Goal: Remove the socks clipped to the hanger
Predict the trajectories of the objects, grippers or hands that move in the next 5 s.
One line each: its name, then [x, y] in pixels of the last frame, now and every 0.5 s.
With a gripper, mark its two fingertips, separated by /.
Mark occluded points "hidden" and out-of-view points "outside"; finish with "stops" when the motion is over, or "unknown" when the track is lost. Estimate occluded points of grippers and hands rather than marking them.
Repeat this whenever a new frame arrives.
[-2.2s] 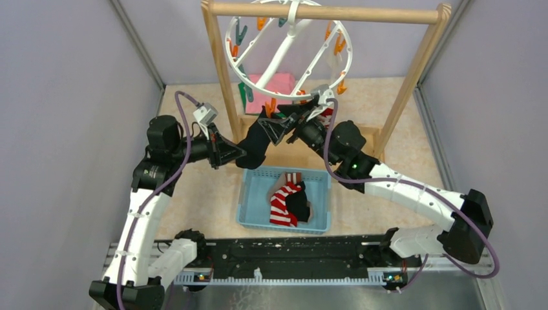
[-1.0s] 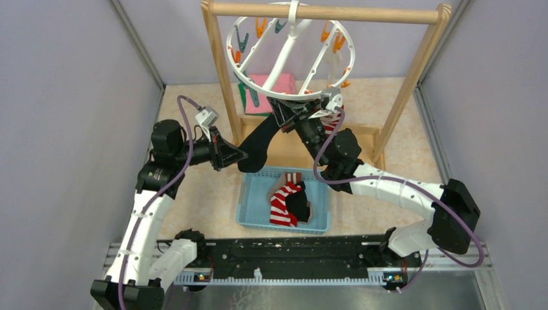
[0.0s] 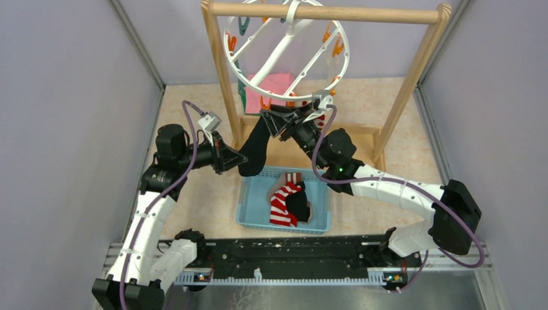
black sock: [254, 148] [255, 147] [256, 145] [256, 145] [249, 141] [245, 140] [244, 140] [245, 137] [248, 135] [242, 138] [238, 135]
red and white striped sock: [315, 127] [309, 132] [312, 127] [315, 129] [310, 130] [305, 127] [301, 130] [302, 129] [299, 129] [298, 126] [303, 124]
white sock: [334, 70] [334, 73] [334, 75] [333, 84] [332, 89] [333, 92] [329, 95] [334, 93] [331, 96] [334, 96] [340, 91]
robot's left gripper: [247, 158]/[247, 158] [248, 156]/[248, 156] [248, 155]/[248, 155] [241, 129]/[252, 143] [247, 94]/[259, 106] [250, 85]/[264, 98] [254, 91]/[264, 98] [259, 93]/[262, 95] [253, 89]/[271, 100] [242, 89]/[262, 100] [240, 93]/[258, 102]
robot's right gripper: [262, 109]/[269, 105] [253, 116]/[273, 105] [263, 134]/[268, 129] [257, 138]/[258, 138] [244, 132]/[245, 132] [237, 130]/[238, 130] [237, 130]/[238, 130] [238, 130]/[239, 130] [245, 135]/[245, 135] [236, 128]/[236, 128] [230, 123]/[230, 123]

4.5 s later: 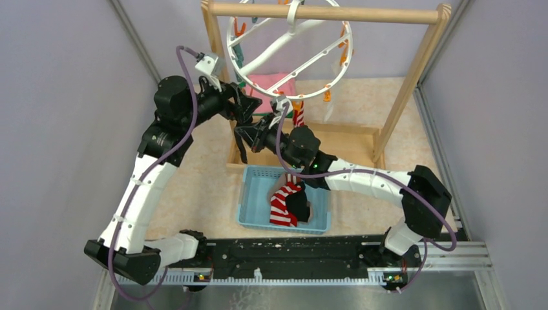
black sock: [241, 138] [238, 135] [233, 138] [227, 144] [259, 165] [286, 193] [289, 197] stops
red and white striped sock: [298, 126] [303, 124] [304, 124] [302, 126] [296, 129] [289, 132] [293, 128] [291, 126] [272, 141] [251, 145] [239, 147]
white sock: [334, 96] [340, 91] [340, 92] [339, 94] [335, 105] [340, 101] [337, 102] [336, 101] [341, 104] [328, 118] [336, 117]
robot's left gripper: [242, 89]/[261, 100] [241, 93]/[258, 102] [244, 92]/[256, 98] [246, 91]/[251, 93] [245, 89]/[251, 92] [239, 83]/[244, 85] [231, 78]/[244, 82] [223, 77]/[248, 86] [226, 102]/[250, 118] [248, 115]/[266, 131] [250, 100]/[268, 115]
robot's right gripper: [236, 127]/[236, 127] [229, 123]/[230, 123] [227, 124]/[227, 124] [226, 125]/[226, 125] [252, 157]/[253, 156] [278, 188]/[291, 176] [285, 157]/[305, 144] [282, 136]/[300, 122] [263, 146]/[270, 138] [240, 145]/[247, 137] [232, 143]/[238, 137]

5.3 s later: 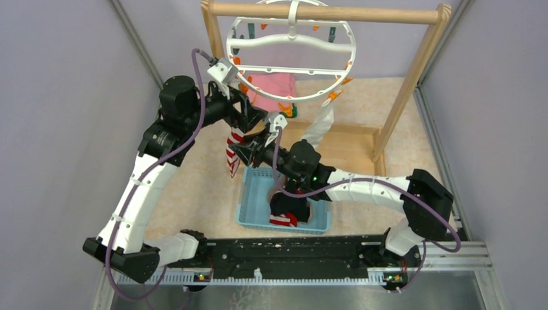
red and white striped sock: [235, 148] [242, 150] [233, 145] [231, 141] [230, 141] [242, 153] [277, 187] [287, 185] [292, 189] stops
white sock: [319, 127] [340, 117] [325, 127] [325, 127] [321, 128] [323, 126] [323, 128] [314, 128] [308, 130] [302, 125] [279, 140]
robot's left gripper: [248, 96]/[267, 111] [244, 102]/[262, 119] [243, 96]/[260, 109] [244, 91]/[254, 97] [246, 89]/[251, 92] [246, 89]/[251, 92] [246, 88]/[251, 91] [234, 80]/[240, 83] [225, 70]/[232, 72] [213, 75]/[241, 86] [243, 111]/[258, 132]
robot's right gripper: [229, 144]/[235, 139] [236, 148]/[240, 143] [227, 142]/[231, 139] [223, 142]/[227, 139] [222, 142]/[226, 139] [231, 151]/[234, 149] [266, 186]/[275, 177] [286, 178]/[306, 166] [306, 144]/[327, 133] [299, 132]/[299, 132] [275, 148]/[276, 148]

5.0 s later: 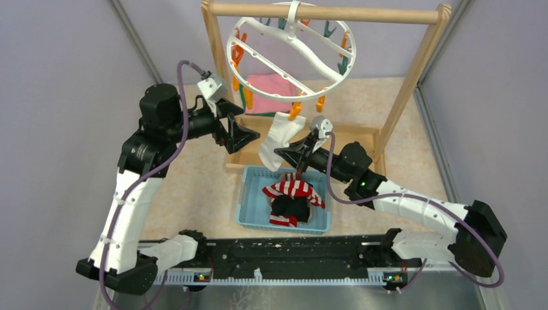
white sock: [279, 140] [251, 151] [252, 153] [255, 152] [259, 150] [254, 168] [275, 184] [291, 197] [293, 197] stops
robot's left gripper: [243, 111]/[259, 133] [260, 107]/[271, 126] [266, 103]/[275, 121] [270, 103]/[275, 114] [270, 102]/[273, 108] [271, 99]/[271, 99] [264, 96]/[268, 99] [248, 106]/[263, 119] [218, 126]/[235, 135] [190, 127]/[211, 131] [202, 155]/[220, 155]
robot's right gripper: [275, 148]/[275, 148] [248, 156]/[248, 156] [245, 157]/[246, 157] [247, 160]/[247, 159] [251, 161]/[251, 161] [252, 162]/[252, 161] [276, 181]/[276, 181] [290, 196]/[292, 193] [288, 211]/[307, 199] [319, 167]/[344, 163] [373, 156]/[398, 165]

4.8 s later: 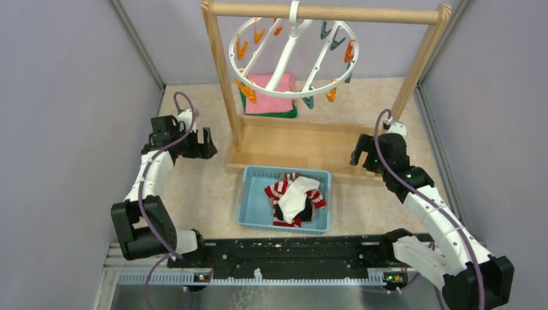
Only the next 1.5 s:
robot's left gripper: [196, 149]/[216, 150] [204, 151]/[222, 151] [207, 156]/[227, 161] [207, 148]/[228, 153]
robot's right gripper: [353, 154]/[378, 160] [384, 156]/[408, 168] [388, 150]/[412, 162] [378, 145]/[402, 152]

